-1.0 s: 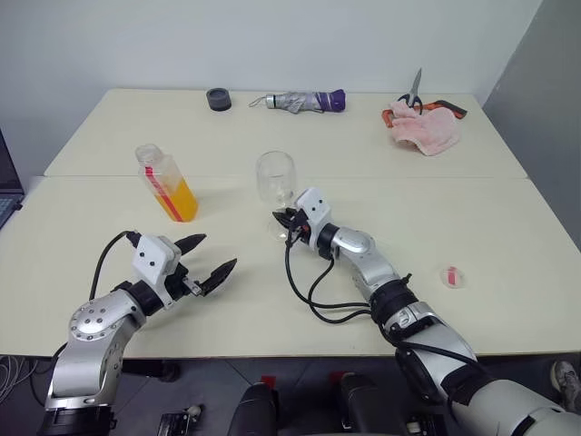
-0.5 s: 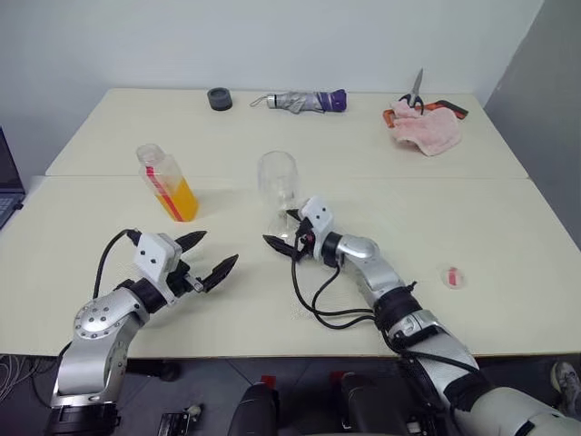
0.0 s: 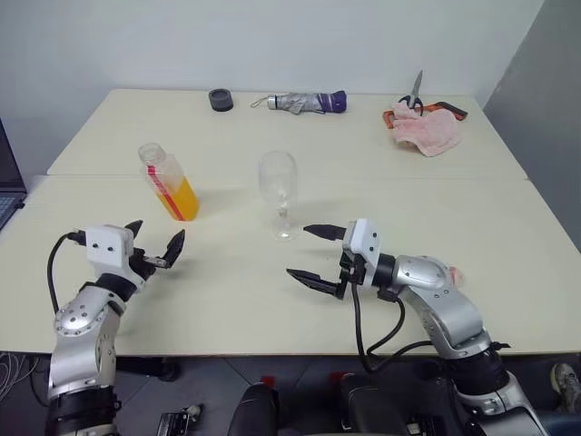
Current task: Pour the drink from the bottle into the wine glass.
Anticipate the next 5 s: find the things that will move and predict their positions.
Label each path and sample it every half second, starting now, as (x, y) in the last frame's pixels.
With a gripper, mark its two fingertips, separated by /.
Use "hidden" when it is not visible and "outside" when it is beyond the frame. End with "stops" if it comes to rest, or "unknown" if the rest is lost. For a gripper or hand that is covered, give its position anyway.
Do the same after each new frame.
clear plastic bottle with red stripe: (170, 184) (170, 184) (169, 183) (191, 169) (226, 145) (242, 131) (242, 121) (247, 117) (244, 113) (241, 111) (243, 107)
left gripper: (143, 220)/(184, 229) (145, 189)/(186, 200) (147, 178)/(180, 184) (170, 163)/(199, 169) (211, 135)/(235, 151) (234, 127)/(249, 140) (242, 131)/(247, 120) (251, 138)/(250, 107) (248, 133)/(247, 102) (244, 131)/(244, 100) (247, 127)/(247, 97)
right gripper: (286, 270)/(303, 228) (286, 274)/(303, 232) (287, 273)/(303, 231) (302, 255)/(322, 214) (311, 221)/(340, 184) (307, 205)/(339, 170) (308, 209)/(339, 174) (309, 212)/(339, 176) (309, 216)/(338, 181) (310, 219)/(339, 184) (308, 224)/(339, 191)

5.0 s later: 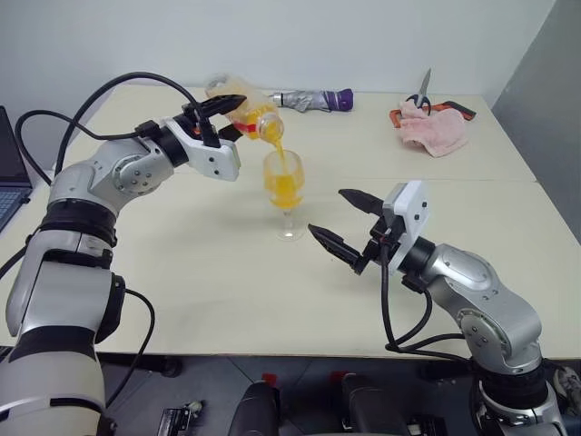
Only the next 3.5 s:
clear plastic bottle with red stripe: (243, 107) (242, 104) (247, 104) (251, 111) (224, 111) (173, 157) (161, 184) (162, 189)
left gripper: (247, 127)/(247, 97) (246, 124)/(246, 93) (251, 123)/(250, 91) (256, 128)/(252, 97) (210, 107)/(232, 115) (151, 153)/(183, 157) (137, 181)/(169, 180) (140, 190)/(178, 193)
right gripper: (308, 224)/(339, 191) (305, 228)/(335, 195) (302, 229)/(332, 196) (301, 231)/(331, 198) (298, 248)/(322, 209) (286, 247)/(307, 205) (282, 246)/(302, 203) (282, 247)/(302, 204)

